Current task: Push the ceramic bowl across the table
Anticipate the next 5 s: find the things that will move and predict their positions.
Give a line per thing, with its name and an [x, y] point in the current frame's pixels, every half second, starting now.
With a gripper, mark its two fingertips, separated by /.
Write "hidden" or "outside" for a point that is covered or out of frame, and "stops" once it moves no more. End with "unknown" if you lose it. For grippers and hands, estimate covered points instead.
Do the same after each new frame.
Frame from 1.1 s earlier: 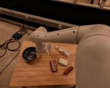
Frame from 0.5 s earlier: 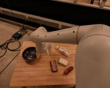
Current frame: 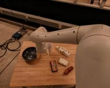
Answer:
robot's right gripper: [38, 58]/[49, 57] [38, 58]/[49, 57] [38, 58]/[49, 57] [38, 58]/[49, 57] [38, 58]/[49, 56] [35, 56]/[46, 55] [34, 56]/[44, 56] [34, 56]/[44, 56] [29, 55]/[39, 55] [28, 60]/[38, 57] [27, 61]/[36, 56]

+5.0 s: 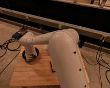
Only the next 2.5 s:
black ceramic bowl: [31, 54] [31, 54] [31, 54] [30, 54] [31, 57] [33, 61]
robot's right gripper: [27, 61]/[36, 56] [26, 61]/[34, 56] [26, 64]/[33, 57] [24, 67]/[32, 61] [25, 70]/[33, 64] [25, 76]/[34, 69]

